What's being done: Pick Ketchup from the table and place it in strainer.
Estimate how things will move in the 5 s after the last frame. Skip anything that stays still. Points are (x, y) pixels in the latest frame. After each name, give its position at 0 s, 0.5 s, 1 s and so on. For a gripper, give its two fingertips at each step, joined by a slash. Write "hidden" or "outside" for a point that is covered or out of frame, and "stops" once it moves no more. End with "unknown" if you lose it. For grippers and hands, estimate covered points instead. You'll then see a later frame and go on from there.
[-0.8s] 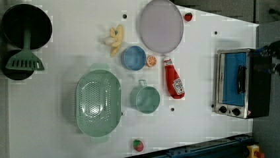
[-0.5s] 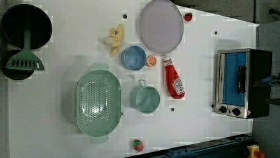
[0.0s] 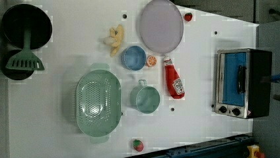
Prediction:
red ketchup bottle: (174, 79) (174, 79) (174, 79) (174, 79) (173, 79) (173, 78) (178, 76) (191, 72) (195, 71) (132, 95) (112, 98)
black two-finger gripper: (262, 79)/(274, 97) (219, 85)/(234, 93) (200, 86)/(214, 88) (187, 84)/(199, 85) (170, 91)/(181, 90) (166, 91)/(176, 90) (170, 90)/(180, 89) (181, 88)/(192, 89) (181, 90)/(195, 93) (118, 115)/(132, 116) (99, 116)/(113, 116)

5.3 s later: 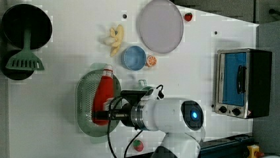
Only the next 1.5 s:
red ketchup bottle: (103, 97) (94, 102) stops
black two-finger gripper: (92, 115)/(106, 114) (102, 104)/(116, 105) (147, 79)/(162, 86) (217, 67)/(232, 85)

